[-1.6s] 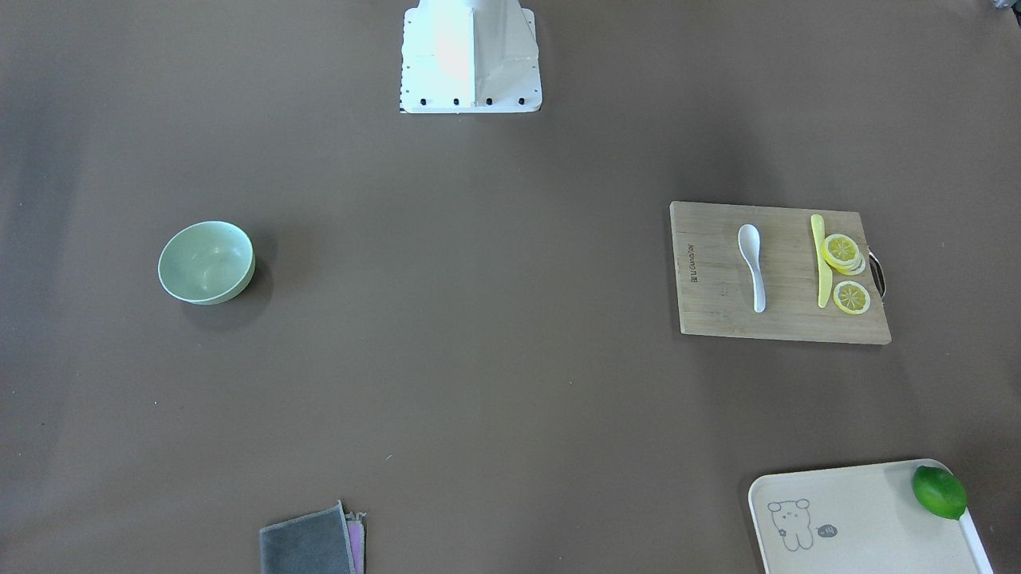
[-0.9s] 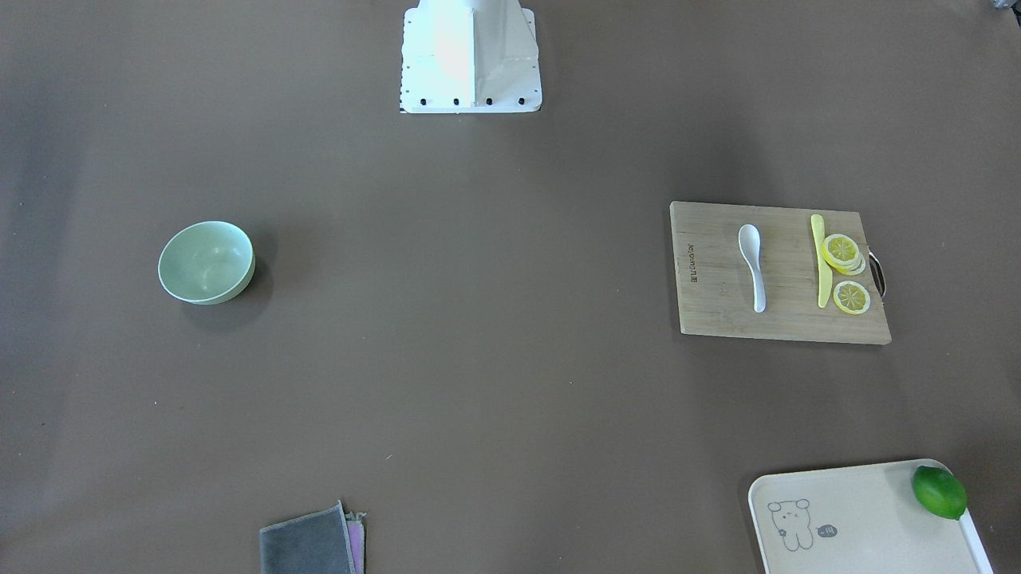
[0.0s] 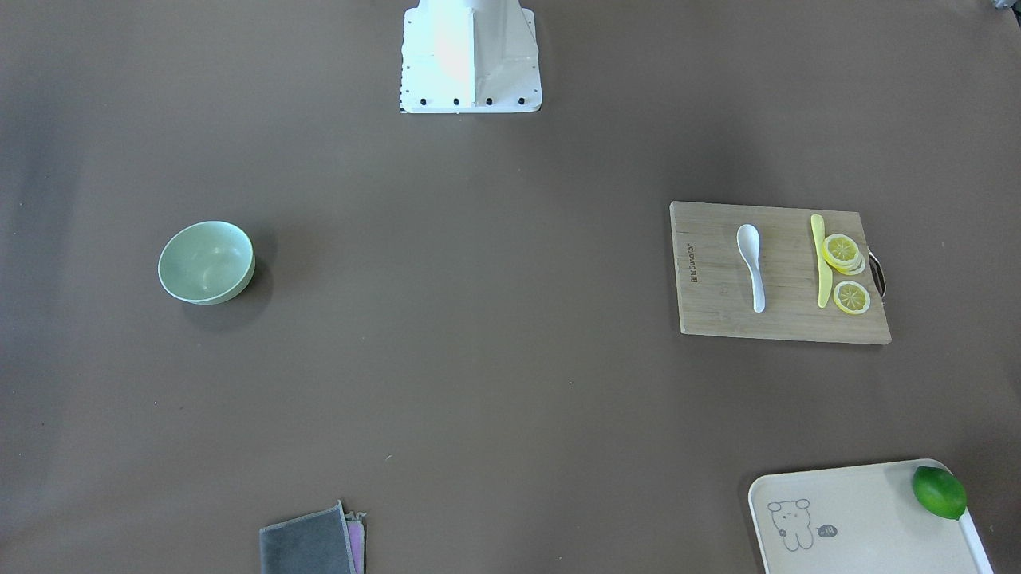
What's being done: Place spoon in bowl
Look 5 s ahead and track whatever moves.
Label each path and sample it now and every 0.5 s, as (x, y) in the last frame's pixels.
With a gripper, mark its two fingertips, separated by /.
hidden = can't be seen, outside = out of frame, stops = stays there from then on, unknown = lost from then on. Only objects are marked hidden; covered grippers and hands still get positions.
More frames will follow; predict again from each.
light green bowl: (206, 263) (206, 263) (206, 263) (206, 263) (210, 262) (228, 257) (247, 253) (309, 240) (414, 218) (438, 220) (451, 226)
white spoon: (751, 265) (751, 265) (751, 265) (751, 265) (751, 265) (751, 265) (751, 265) (751, 265) (751, 265) (671, 253) (579, 240)
robot's left gripper: outside outside outside/(997, 198) (938, 241)/(879, 231) (865, 257)/(808, 249) (840, 257)/(783, 250) (821, 265)/(767, 259) (792, 276)/(748, 271) (767, 275)/(738, 272) (743, 275)/(733, 273) (609, 258)/(599, 256)
robot's right gripper: outside outside outside (69, 258)/(5, 270) (165, 263)/(105, 273) (191, 267)/(148, 274) (196, 260)/(190, 261) (277, 247)/(274, 247) (380, 221)/(377, 221) (423, 223)/(420, 223) (437, 233)/(430, 233)

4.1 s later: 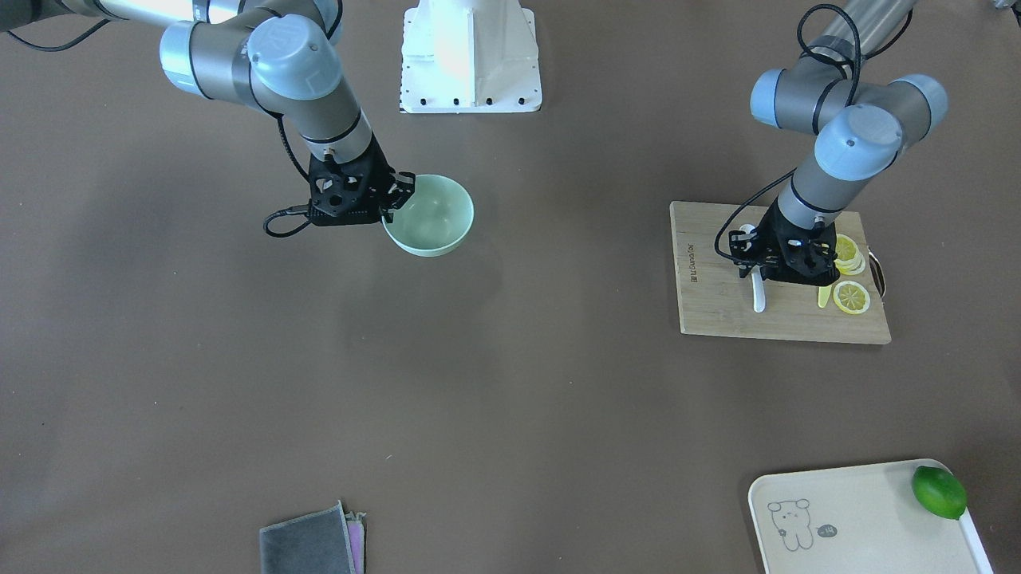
light green bowl: (428, 215) (440, 221) (452, 227) (464, 233) stops
white spoon: (751, 265) (659, 251) (566, 238) (475, 225) (463, 248) (459, 255) stops
robot's left gripper: (764, 276)/(739, 273) (737, 275)/(727, 273) (588, 251)/(578, 250) (483, 226)/(472, 223) (538, 246)/(486, 232) (757, 293)/(696, 277) (1016, 297)/(939, 277) outside/(1009, 236) outside/(1015, 227) stops
robot's right gripper: (389, 220)/(386, 220) (425, 223)/(422, 223) (438, 235)/(424, 236) (336, 239)/(284, 248) (209, 250)/(151, 261) (65, 291)/outside outside outside outside outside outside

